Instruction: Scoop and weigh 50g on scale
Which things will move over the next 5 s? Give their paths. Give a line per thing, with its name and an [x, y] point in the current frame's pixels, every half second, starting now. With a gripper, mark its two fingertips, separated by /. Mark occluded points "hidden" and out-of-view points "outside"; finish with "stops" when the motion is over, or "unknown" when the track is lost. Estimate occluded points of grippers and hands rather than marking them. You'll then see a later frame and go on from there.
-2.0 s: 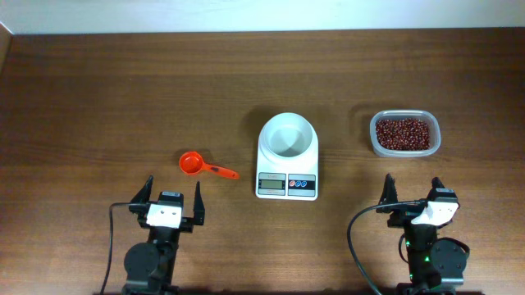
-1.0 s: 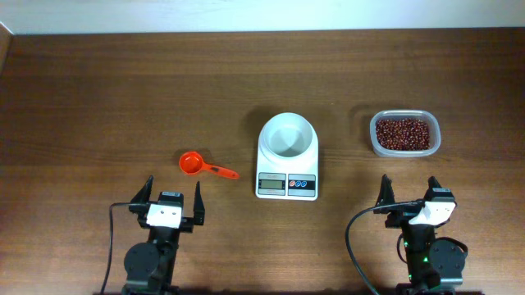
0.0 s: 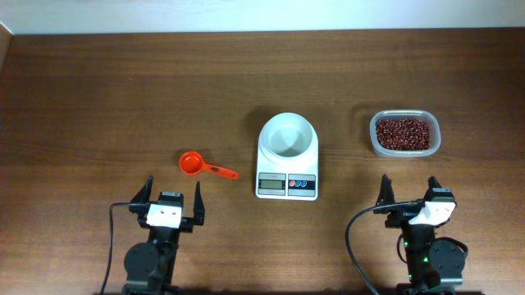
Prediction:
robot's left gripper: [153, 177]/[197, 182] [153, 177]/[197, 182] [152, 177]/[197, 182] [140, 169]/[188, 171] [148, 129]/[197, 138] [168, 144]/[209, 139] [170, 164]/[203, 141] [178, 180]/[192, 158] [182, 175]/[190, 163] [186, 171]/[186, 171] [187, 169]/[187, 169]

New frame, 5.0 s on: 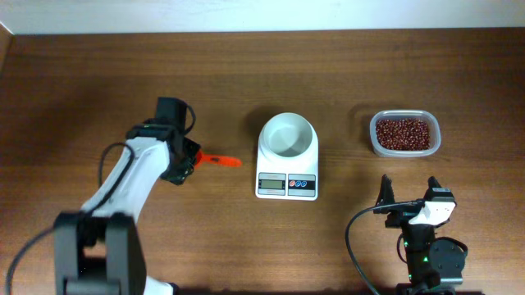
orange measuring scoop: [204, 158] [195, 158] [212, 168] [231, 179] [245, 185] [250, 189] [249, 191] stops
robot's left gripper: [187, 169]/[187, 169] [174, 167]/[174, 167] [174, 177]/[174, 177] [210, 186]/[210, 186] [229, 194]/[229, 194] [227, 195]/[227, 195] [227, 197]/[227, 197] stops
robot's right gripper: [386, 176]/[429, 178] [379, 175]/[405, 179] [359, 190]/[371, 201] [330, 199]/[341, 209] [272, 192]/[286, 189] [255, 192]/[262, 191] [256, 195]/[262, 194] [258, 197]/[262, 198] [259, 195]/[262, 196] stops

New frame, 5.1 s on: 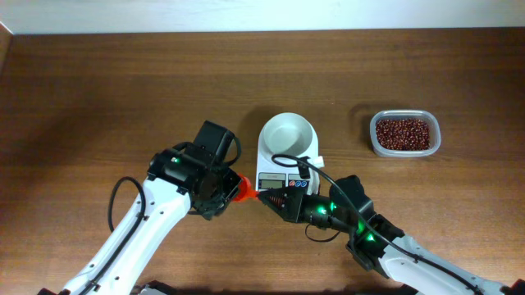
orange measuring scoop: [253, 193] [295, 187] [327, 182] [344, 167] [362, 152] [375, 147] [397, 143] [398, 145] [392, 155] [387, 164] [383, 173]
robot's left gripper: [227, 202]/[233, 195] [189, 197]/[205, 175] [183, 205]/[211, 170] [201, 195]/[226, 167] [255, 181]/[255, 181] [284, 183]/[284, 183] [291, 182]/[291, 182] [293, 182]/[293, 182] [291, 184]/[291, 184] [240, 185]/[282, 187] [229, 169]/[259, 203]
robot's right gripper: [261, 195]/[261, 195] [302, 194]/[302, 194] [336, 202]/[336, 202] [353, 181]/[353, 181] [375, 167]/[376, 167] [384, 164]/[384, 164] [401, 160]/[402, 160] [402, 160]/[403, 160] [403, 161]/[403, 161] [398, 170]/[398, 170] [388, 183]/[389, 183]

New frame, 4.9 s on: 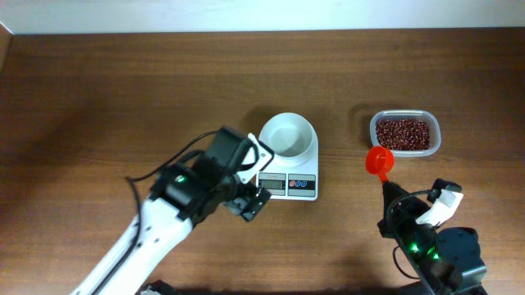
orange measuring scoop: [383, 171] [380, 177] [374, 179] [372, 180] [372, 178] [371, 184] [370, 181] [377, 169] [392, 156] hidden hidden
robot's left gripper: [230, 169]/[263, 197] [210, 159]/[240, 196] [213, 157]/[237, 195] [217, 155]/[239, 195] stops
robot's right gripper: [387, 183]/[388, 184] [384, 180]/[384, 180] [379, 186]/[379, 186] [377, 183]/[377, 183] [376, 182]/[377, 182] [376, 189]/[377, 189] [376, 188]/[376, 188] [380, 180]/[380, 180] [391, 159]/[391, 159] [393, 138]/[393, 138] [427, 133]/[427, 133]

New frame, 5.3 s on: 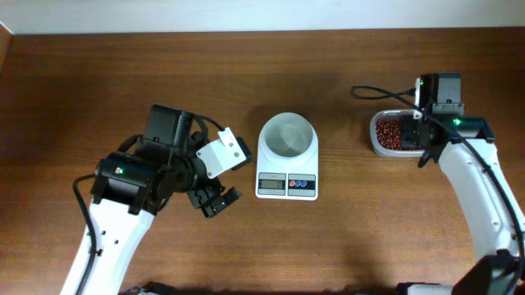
orange measuring scoop: hidden hidden hidden hidden [422, 138] [428, 138] [434, 132] [396, 121] [326, 123] [304, 125] [306, 125]
robot's right gripper: [421, 129]/[421, 129] [417, 128]/[417, 128] [408, 135]/[408, 135] [417, 136]/[417, 136] [429, 139]/[429, 139] [430, 140]/[430, 140] [445, 134]/[445, 134] [422, 123]/[422, 124] [333, 123]/[333, 123] [315, 122]/[315, 122] [315, 123]/[315, 123]

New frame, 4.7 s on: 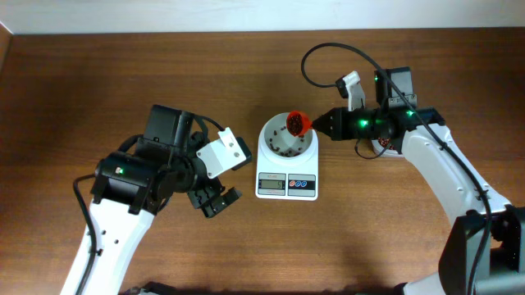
orange measuring scoop: [307, 125] [305, 126] [304, 127] [305, 128] [304, 125] [303, 123] [304, 122] [304, 122] [304, 122] [313, 115] [330, 104]

